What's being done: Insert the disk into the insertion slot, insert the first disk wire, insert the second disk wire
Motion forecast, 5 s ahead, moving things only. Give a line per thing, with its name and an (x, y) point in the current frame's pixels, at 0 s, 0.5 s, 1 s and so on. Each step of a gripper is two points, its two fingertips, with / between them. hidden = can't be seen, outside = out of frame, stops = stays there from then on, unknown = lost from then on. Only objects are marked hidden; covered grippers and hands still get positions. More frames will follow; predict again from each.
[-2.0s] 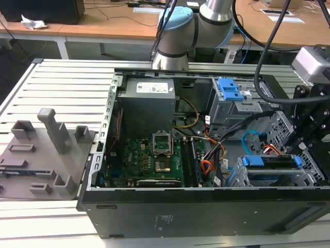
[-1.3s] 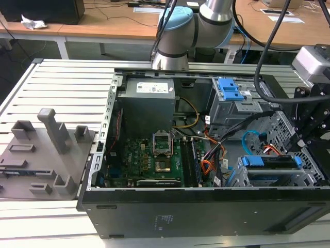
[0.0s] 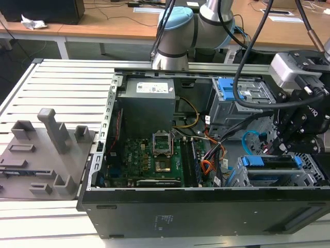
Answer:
gripper: (273, 151)/(273, 152) (271, 151)/(271, 152) (271, 151)/(271, 152) (271, 151)/(271, 151) (270, 148)/(271, 149) (273, 144)/(273, 144) (275, 140)/(275, 140) (276, 138)/(277, 138) (277, 138)/(277, 138) (276, 136)/(278, 140) (274, 132)/(280, 143)

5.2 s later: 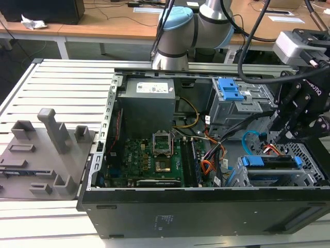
gripper: (273, 131)/(279, 142) (268, 129)/(274, 140) (259, 132)/(265, 143) (258, 133)/(264, 144) (258, 134)/(264, 144) (260, 138)/(261, 140) (260, 138)/(261, 140) (261, 140)/(263, 142) (263, 144)/(265, 147) (265, 147)/(266, 150) (265, 148)/(266, 151)

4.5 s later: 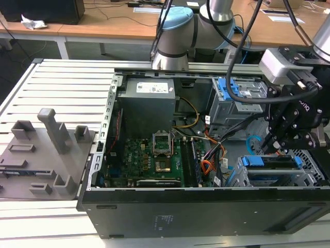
gripper: (265, 147)/(266, 150) (265, 148)/(266, 151) (264, 148)/(265, 150) (265, 148)/(266, 151) (267, 149)/(267, 152) (269, 151)/(270, 154) (271, 152)/(272, 155) stops

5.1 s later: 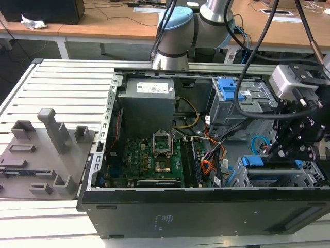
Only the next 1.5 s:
gripper: (270, 155)/(271, 158) (269, 153)/(272, 159) (274, 146)/(277, 152) (277, 143)/(277, 144)

